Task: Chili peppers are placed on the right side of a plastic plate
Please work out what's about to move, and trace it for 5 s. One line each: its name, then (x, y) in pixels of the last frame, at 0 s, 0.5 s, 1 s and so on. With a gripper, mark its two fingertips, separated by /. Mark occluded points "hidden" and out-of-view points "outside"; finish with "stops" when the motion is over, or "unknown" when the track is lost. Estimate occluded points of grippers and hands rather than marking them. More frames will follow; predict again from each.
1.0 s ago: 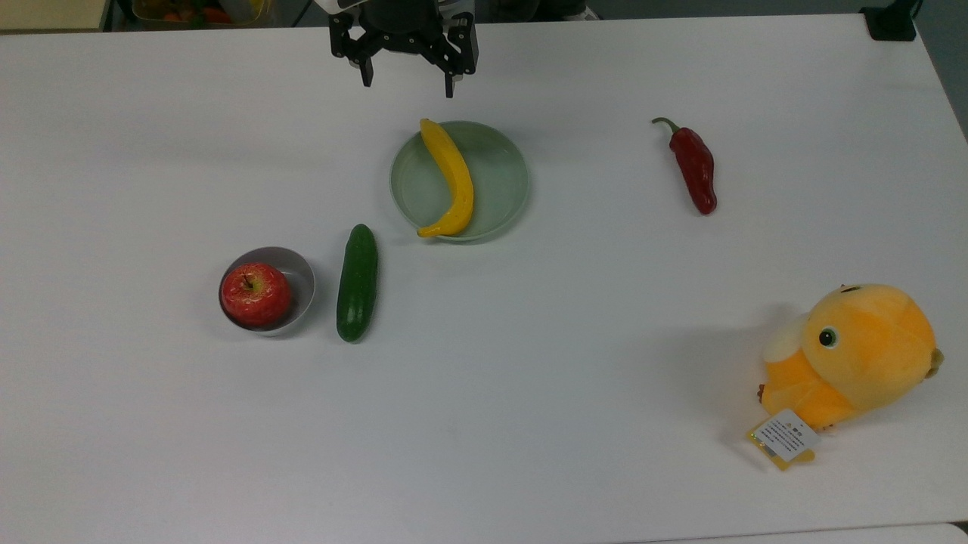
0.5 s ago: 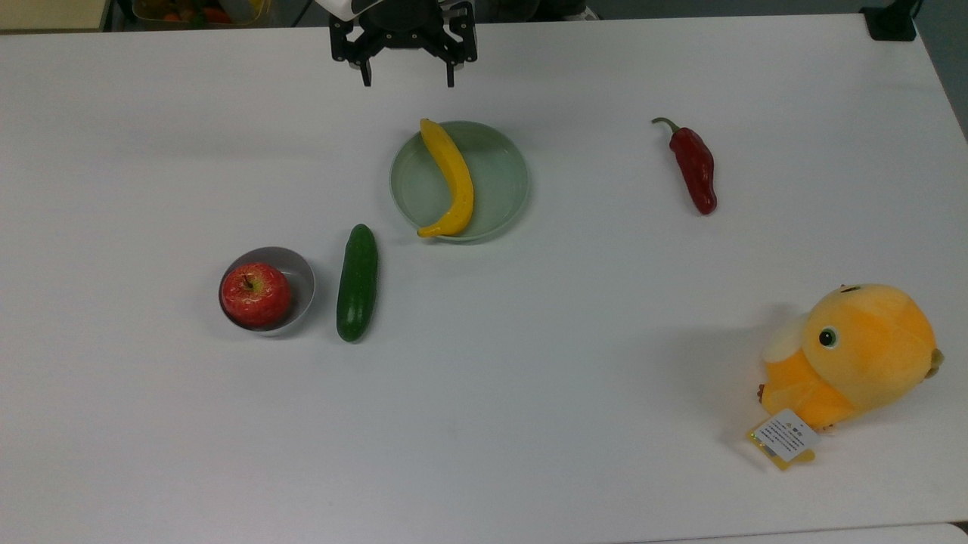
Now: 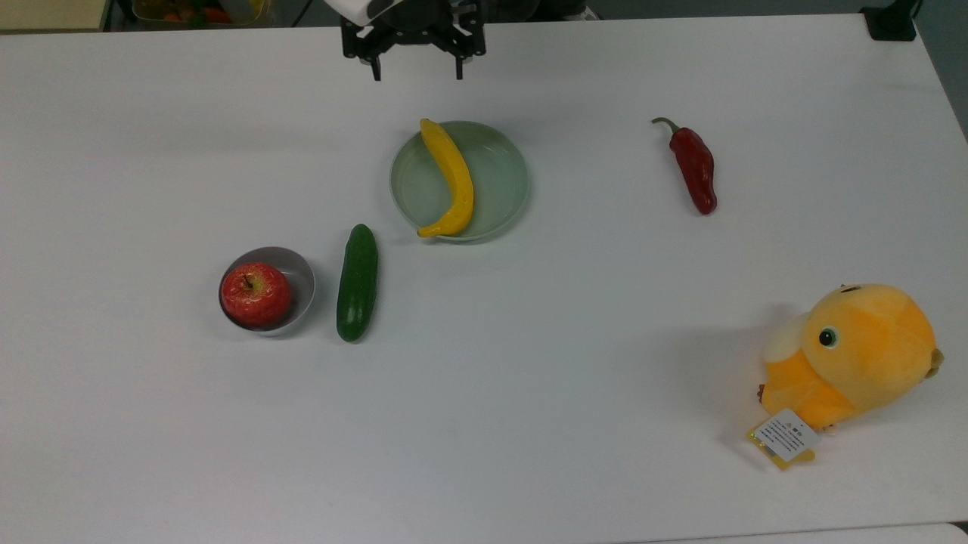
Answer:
red chili pepper: (694, 165) (694, 165) (694, 165) (694, 165) (694, 165) (693, 165) (683, 171) (646, 198) (568, 235) (511, 251) (481, 254)
gripper: (382, 73)/(456, 73) (480, 94)/(554, 94) (590, 112)/(661, 113) (670, 111)/(738, 105) (675, 144)/(735, 139) (678, 167)/(716, 165) (683, 171)/(705, 170) (643, 198)/(667, 199) (554, 233)/(579, 237) (498, 244)/(523, 250) (468, 247)/(494, 254)

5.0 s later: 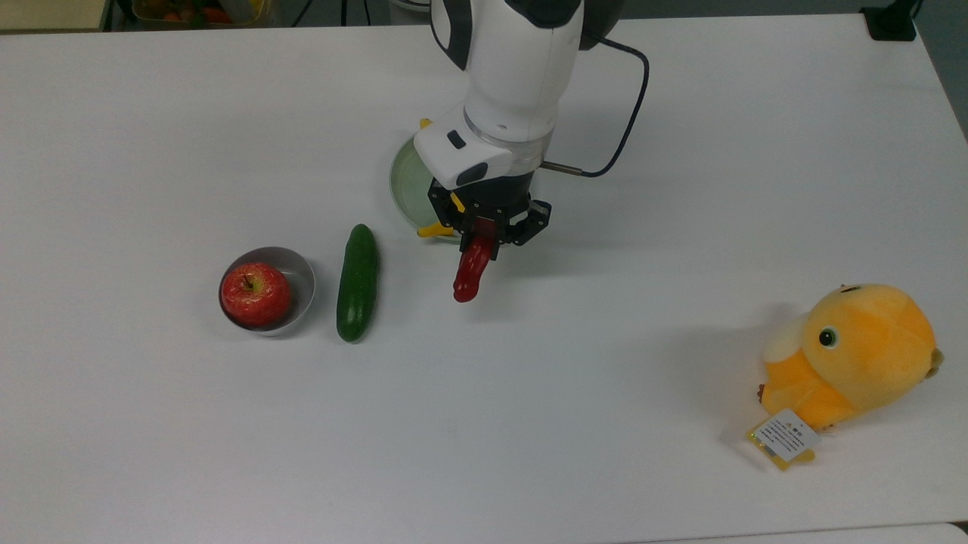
red chili pepper: (478, 254) (454, 245) (413, 196) (380, 168) (376, 159) stops
gripper: (466, 246)/(492, 253) (441, 236)/(468, 243) (400, 189)/(427, 193) (364, 158)/(389, 159) (365, 148)/(389, 149) (349, 147)/(400, 147) (339, 144)/(404, 146) (343, 115)/(416, 129) (391, 113)/(466, 126) (412, 110)/(487, 121) (416, 93)/(492, 102)

